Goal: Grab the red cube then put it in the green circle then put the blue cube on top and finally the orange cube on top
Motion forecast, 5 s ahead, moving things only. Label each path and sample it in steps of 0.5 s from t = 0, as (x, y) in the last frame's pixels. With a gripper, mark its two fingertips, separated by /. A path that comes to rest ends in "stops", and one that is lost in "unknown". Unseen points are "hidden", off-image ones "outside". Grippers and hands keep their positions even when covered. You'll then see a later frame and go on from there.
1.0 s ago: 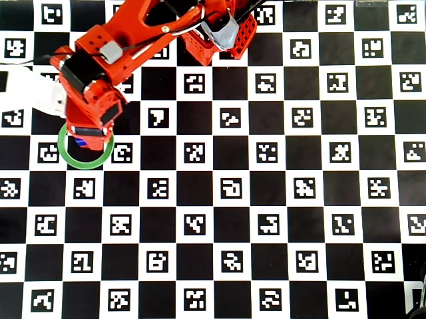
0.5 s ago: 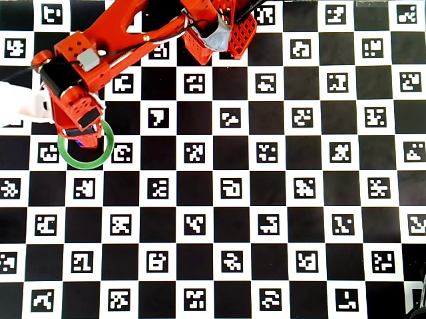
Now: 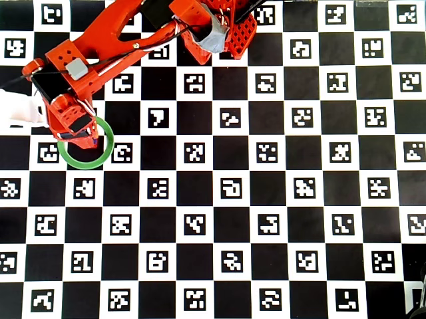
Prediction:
red robot gripper: (88, 144)/(85, 124) (85, 144)/(82, 124) (83, 145)/(80, 124) (81, 145)/(79, 124) (81, 151)/(79, 124) (83, 160)/(79, 123) (86, 160)/(83, 121) (112, 160)/(114, 120) (168, 154)/(173, 123) (198, 141)/(201, 125) (209, 127)/(208, 119)

